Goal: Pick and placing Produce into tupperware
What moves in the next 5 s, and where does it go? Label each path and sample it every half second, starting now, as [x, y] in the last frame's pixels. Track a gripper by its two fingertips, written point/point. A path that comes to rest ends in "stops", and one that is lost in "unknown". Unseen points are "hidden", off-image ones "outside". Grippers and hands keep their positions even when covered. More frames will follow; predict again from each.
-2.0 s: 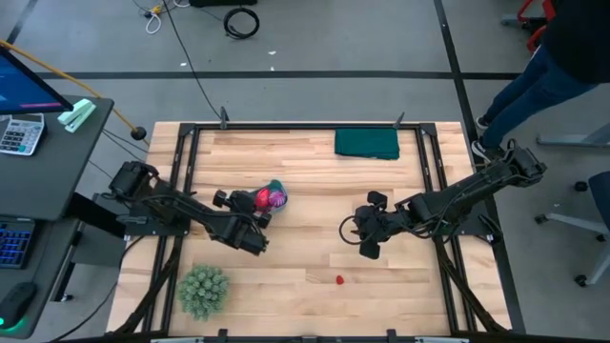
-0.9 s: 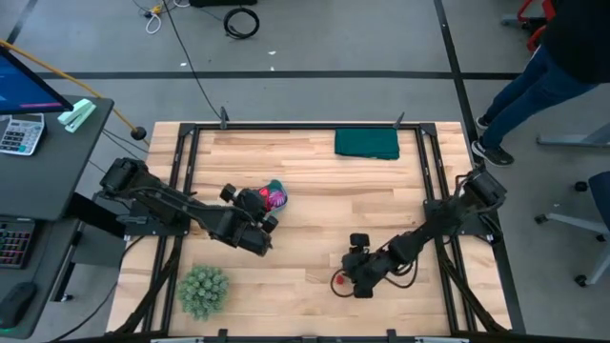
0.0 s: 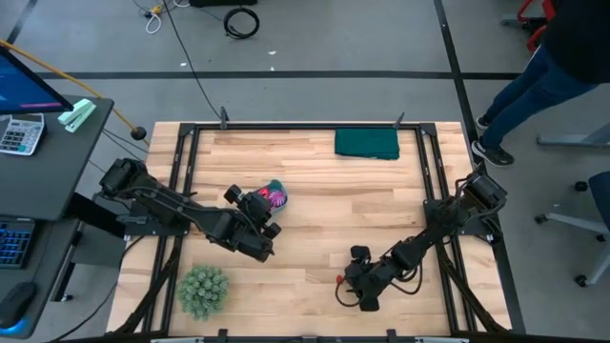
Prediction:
small red strawberry: [339, 279] [337, 273] [337, 272] [337, 272] [330, 263] [322, 255] [320, 254] [319, 253] [319, 253] [317, 248] [299, 229]
robot's right gripper: [346, 287]/[344, 274] [340, 283]/[339, 270] [336, 275]/[335, 262] [336, 275]/[336, 266] [332, 267]/[332, 261] [324, 256]/[324, 254] [323, 261]/[322, 249] [320, 261]/[319, 246] [319, 258]/[319, 245] [318, 252]/[318, 247] [295, 234]/[295, 228]

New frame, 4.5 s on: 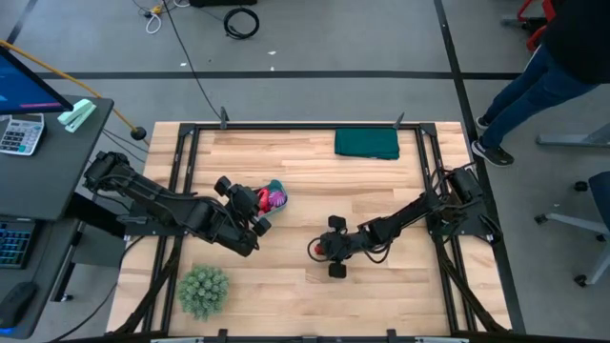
small red strawberry: [318, 250] [300, 230] [283, 211] [265, 208] [262, 210] stops
robot's left gripper: [262, 189]/[264, 192] [262, 189]/[263, 191] [253, 173]/[253, 173] [250, 166]/[251, 166] [248, 161]/[250, 163] [249, 162]/[250, 163] [240, 170]/[241, 171] [223, 174]/[223, 174] [230, 174]/[231, 175] [237, 164]/[238, 165] [246, 166]/[248, 168]
robot's right gripper: [318, 253]/[318, 247] [298, 237]/[298, 231] [276, 205]/[276, 199] [262, 203]/[263, 197] [261, 213]/[262, 203] [298, 202]/[300, 192] [357, 210]/[358, 198] [376, 215]/[375, 204] [369, 197]/[370, 186] [367, 182]/[367, 171] [361, 192]/[360, 182]

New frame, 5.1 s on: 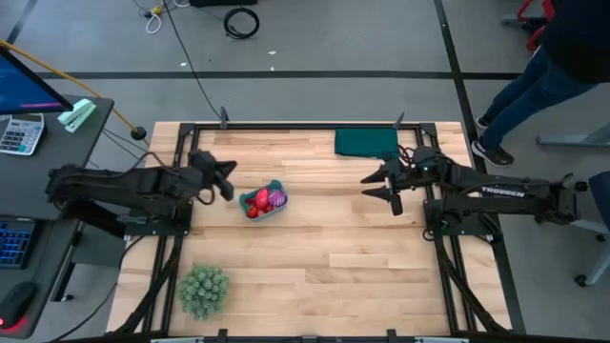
robot's left gripper: [238, 162]/[239, 164] [235, 171]/[235, 173] stops
robot's right gripper: [362, 192]/[360, 182] [363, 199]/[361, 189] [362, 203]/[360, 193] [366, 207]/[365, 198] [382, 200]/[380, 190] [382, 208]/[378, 199] [377, 202]/[376, 194] stops

